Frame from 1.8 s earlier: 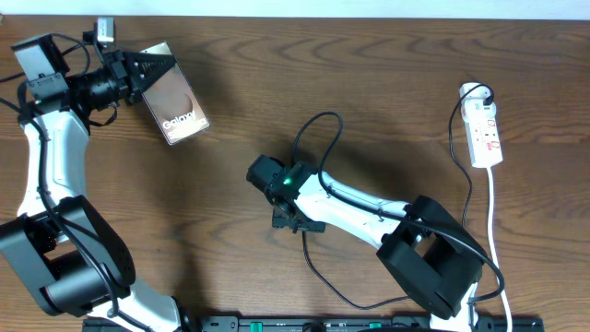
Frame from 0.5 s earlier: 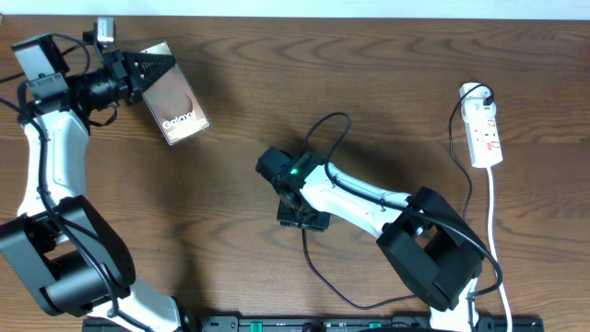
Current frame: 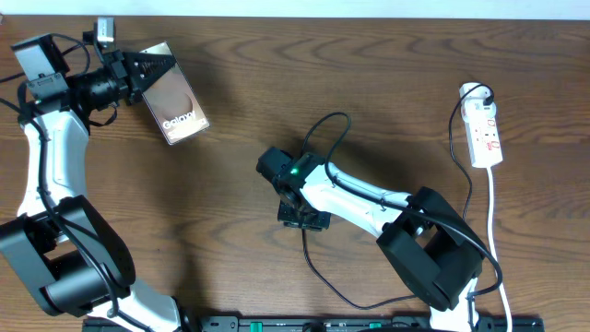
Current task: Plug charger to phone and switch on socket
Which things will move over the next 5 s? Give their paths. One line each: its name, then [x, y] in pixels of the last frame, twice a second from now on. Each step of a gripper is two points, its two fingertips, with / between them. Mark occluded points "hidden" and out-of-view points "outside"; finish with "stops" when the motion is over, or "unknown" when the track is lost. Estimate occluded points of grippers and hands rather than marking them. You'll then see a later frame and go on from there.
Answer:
Galaxy smartphone: [175, 93] [175, 93] [175, 93] [175, 93] [177, 93] [182, 93] [186, 88] [189, 69] [186, 55] [196, 58] [205, 61]
black charger cable plug: [303, 221] [303, 221] [298, 221] [281, 208] [263, 181] [253, 164] [244, 149] [237, 136] [230, 122] stops
robot's left gripper: [173, 61]/[173, 60] [173, 61]/[173, 60] [173, 61]/[173, 60] [173, 61]/[173, 60] [173, 61]/[173, 60] [173, 61]/[173, 60] [194, 58]/[194, 57] [185, 28]/[185, 27] [184, 22]/[184, 21] [205, 29]/[205, 28] [209, 29]/[209, 28]
robot's right gripper: [296, 223]/[309, 225] [296, 223]/[308, 225] [299, 225]/[301, 225] [266, 215]/[266, 215] [269, 178]/[269, 178] [256, 175]/[256, 175] [242, 152]/[242, 152] [233, 145]/[233, 145] [230, 131]/[230, 131] stops

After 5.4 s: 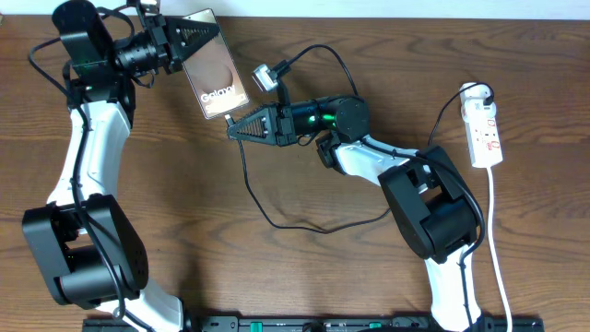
robot's right gripper: [231, 133]/[231, 133] [233, 130]/[233, 130] [235, 125]/[235, 125] [235, 125]/[235, 125] [233, 127]/[233, 127] [233, 128]/[233, 128] [232, 126]/[232, 126] [230, 118]/[230, 118] [229, 116]/[229, 116] [229, 116]/[229, 116] [231, 105]/[229, 103]

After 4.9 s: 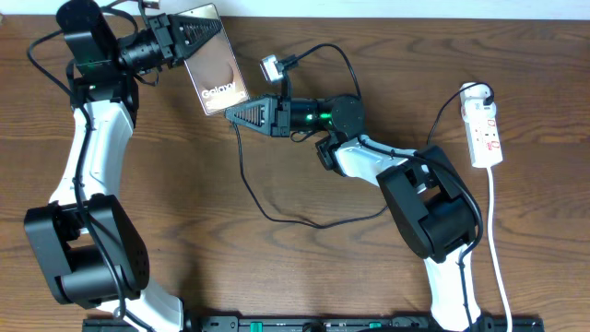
Galaxy smartphone: [213, 59] [214, 68] [191, 67] [168, 70] [176, 92] [204, 156] [209, 182] [207, 193] [207, 197] [209, 201] [212, 202]
black charger cable plug: [230, 114] [230, 125] [208, 123] [189, 125] [195, 144] [225, 193] [230, 215] [230, 226] [229, 231] [231, 235] [235, 235]
robot's left gripper: [221, 27]/[222, 27] [224, 35]/[224, 34] [196, 34]/[196, 34] [171, 36]/[171, 35] [180, 60]/[179, 60] [201, 140]/[202, 138] [198, 173]/[199, 172] [197, 175]/[200, 170] [198, 179]/[202, 170] [198, 188]/[203, 176] [195, 192]/[201, 179]
robot's right gripper: [229, 112]/[228, 111] [234, 106]/[229, 100] [247, 96]/[242, 91] [267, 103]/[279, 118] [303, 113]/[337, 122] [353, 124]/[398, 132] stops

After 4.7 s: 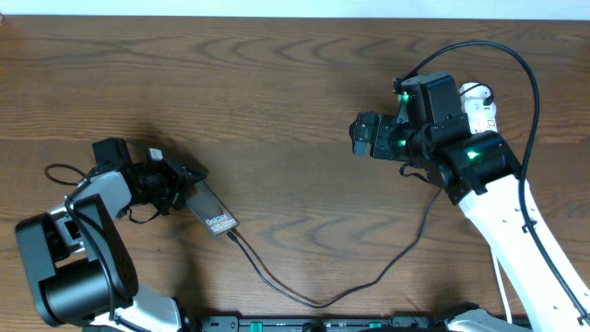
Galaxy smartphone: [209, 203] [214, 201] [218, 199] [223, 196] stops
black charger cable plug: [232, 236] [237, 235] [242, 233] [246, 231] stops
robot's left gripper: [196, 191]/[202, 178] [195, 194]/[201, 181] [196, 198]/[202, 185] [196, 199]/[202, 185] [194, 200]/[205, 179] [181, 208]/[200, 179] [149, 157]/[187, 137] [185, 122]/[232, 125] stops
robot's right gripper: [352, 129]/[398, 136] [352, 129]/[398, 136] [352, 129]/[398, 136] [352, 129]/[398, 136] [352, 129]/[398, 136] [353, 130]/[399, 137] [350, 131]/[396, 138] [345, 135]/[389, 140] [464, 94]/[501, 115] [505, 97]/[535, 118] [481, 118]/[509, 130]

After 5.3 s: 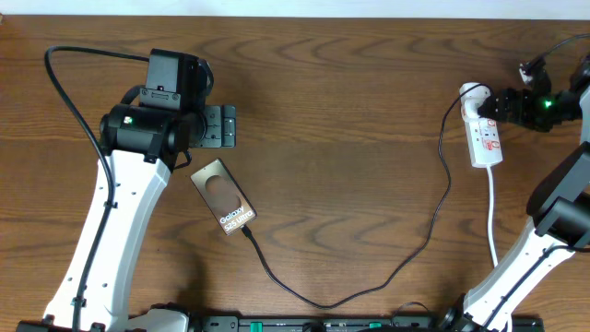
robot's right gripper: [479, 111]/[508, 118] [467, 105]/[497, 114] [463, 111]/[493, 122] [463, 109]/[491, 121] [463, 107]/[491, 120] [463, 107]/[491, 120] [461, 108]/[487, 122] [454, 114]/[478, 134] [479, 125]/[512, 147] [507, 103]/[548, 124] [508, 90]/[553, 110]

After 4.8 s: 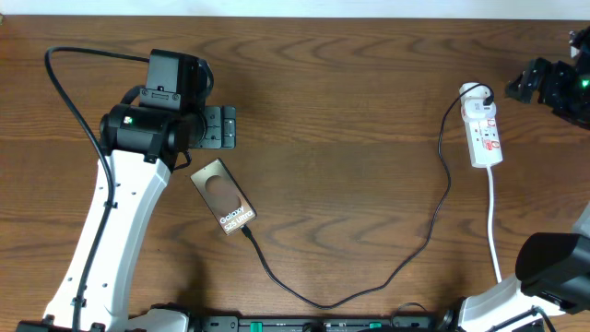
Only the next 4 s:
robot's left gripper: [182, 122]/[230, 124] [182, 122]/[230, 124] [178, 127]/[227, 129] [144, 128]/[202, 130] [131, 147]/[189, 152] [135, 171]/[188, 174] [151, 189]/[197, 188] stops

